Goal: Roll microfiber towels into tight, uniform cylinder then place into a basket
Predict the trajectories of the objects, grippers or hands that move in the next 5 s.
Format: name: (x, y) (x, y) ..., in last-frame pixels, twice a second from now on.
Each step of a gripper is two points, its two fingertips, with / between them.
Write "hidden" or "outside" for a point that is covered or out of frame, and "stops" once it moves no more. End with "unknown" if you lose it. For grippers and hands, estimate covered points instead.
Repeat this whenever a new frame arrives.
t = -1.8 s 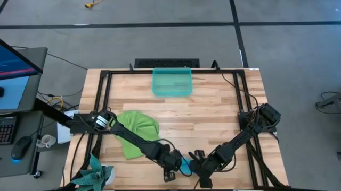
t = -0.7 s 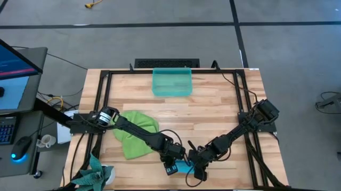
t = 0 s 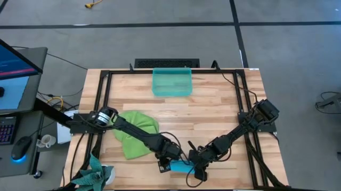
robot's left gripper: (162, 156)/(164, 163) (174, 158)/(175, 166) (184, 166)/(184, 167) (179, 166)/(179, 166) (173, 165)/(173, 166) stops
robot's right gripper: (195, 168)/(195, 167) (195, 168)/(195, 167) (195, 168)/(195, 167) (195, 168)/(195, 167) (194, 168)/(195, 168) (194, 169)/(194, 168) (193, 169)/(194, 166) (193, 170)/(193, 166) (193, 172)/(193, 166) (195, 171)/(195, 164) (200, 158)/(200, 151)

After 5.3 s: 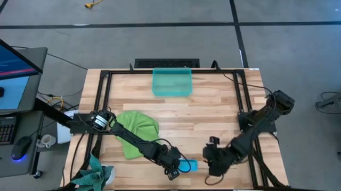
robot's left gripper: (172, 165)/(172, 165) (172, 165)/(172, 165) (172, 165)/(172, 165) (172, 165)/(172, 165) (172, 164)/(173, 165) (172, 164)/(173, 165) (173, 164)/(173, 165) (173, 164)/(173, 164) (174, 165)/(174, 165) (174, 163)/(175, 168) (173, 156)/(174, 163)
robot's right gripper: (203, 161)/(204, 153) (197, 180)/(195, 172) (190, 176)/(188, 168) (189, 170)/(188, 162) (188, 169)/(187, 159) (189, 167)/(188, 159) (191, 168)/(190, 160) (191, 172)/(191, 166) (192, 171)/(192, 169) stops

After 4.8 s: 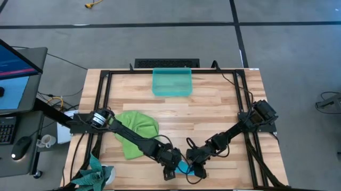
blue microfiber towel: (183, 168) (182, 168) (182, 168) (182, 168) (182, 168) (182, 168) (182, 169) (182, 167) (183, 155) (181, 128) (177, 102)
robot's left gripper: (174, 163)/(175, 169) (170, 157)/(171, 163) (174, 161)/(175, 167) (164, 156)/(165, 163) (173, 159)/(173, 165) (172, 161)/(173, 169) (173, 165)/(174, 172) (175, 167)/(175, 168) (175, 157)/(175, 157) (173, 128)/(173, 128) (171, 100)/(171, 101)
robot's right gripper: (192, 170)/(192, 169) (192, 170)/(192, 169) (192, 170)/(192, 169) (192, 170)/(192, 169) (192, 170)/(191, 169) (191, 170)/(191, 169) (191, 170)/(191, 169) (191, 170)/(191, 169) (192, 159)/(192, 158) (187, 128)/(187, 127) (183, 104)/(183, 103)

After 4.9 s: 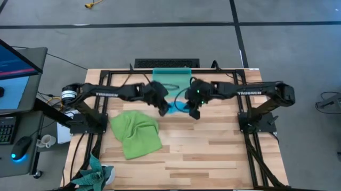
blue microfiber towel: (178, 107) (174, 81) (172, 83) (173, 91) (174, 92) (176, 92) (176, 92) (177, 92) stops
robot's left gripper: (171, 106)/(171, 106) (166, 80)/(166, 81) (164, 84)/(164, 85) (163, 92)/(163, 92) (162, 90)/(164, 91) (165, 85)/(166, 87) (165, 84)/(167, 87) (166, 84)/(167, 86) (161, 82)/(163, 85) (159, 112)/(160, 116) (161, 136)/(162, 140)
robot's right gripper: (184, 108)/(184, 107) (180, 86)/(181, 85) (180, 85)/(180, 84) (182, 92)/(182, 91) (184, 92)/(185, 92) (185, 93)/(185, 92) (186, 96)/(185, 90) (187, 94)/(187, 88) (192, 96)/(191, 89) (195, 122)/(193, 114) (199, 141)/(196, 132)

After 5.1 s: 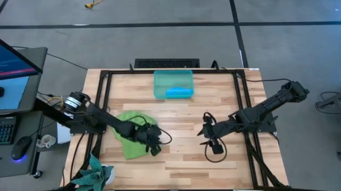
green microfiber towel: (137, 134) (140, 134) (143, 134) (146, 134) (146, 134) (146, 134) (146, 134) (146, 134) (147, 133) stops
robot's left gripper: (160, 139)/(162, 142) (158, 140)/(160, 143) (169, 138)/(171, 141) (172, 135)/(174, 138) (168, 137)/(170, 141) (168, 126)/(170, 130) (167, 126)/(169, 130) (167, 126)/(169, 129) (166, 126)/(169, 130) (168, 137)/(169, 141) (168, 144)/(169, 148)
robot's right gripper: (200, 144)/(197, 135) (201, 146)/(199, 137) (200, 145)/(198, 136) (198, 144)/(197, 136) (192, 146)/(191, 137) (182, 150)/(180, 141) (173, 150)/(171, 142) (172, 146)/(171, 140) (173, 141)/(173, 140) stops

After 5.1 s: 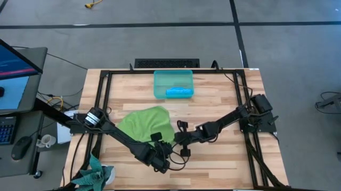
green microfiber towel: (147, 130) (147, 130) (149, 128) (152, 127) (155, 126) (158, 126) (162, 127) (166, 127) (173, 125) (181, 124) (185, 124)
robot's left gripper: (168, 144)/(169, 148) (168, 143)/(169, 147) (162, 141)/(164, 144) (160, 145)/(161, 149) (143, 142)/(146, 145) (138, 140)/(141, 143) (149, 144)/(151, 148) (155, 147)/(157, 151) (157, 141)/(159, 144) (160, 138)/(162, 141) (165, 143)/(165, 144)
robot's right gripper: (174, 140)/(174, 140) (174, 144)/(174, 144) (177, 143)/(177, 143) (179, 139)/(179, 139) (183, 135)/(183, 135) (188, 130)/(188, 130) (191, 129)/(191, 129) (193, 126)/(193, 125) (196, 122)/(196, 122) (200, 119)/(200, 119) (205, 117)/(206, 117)

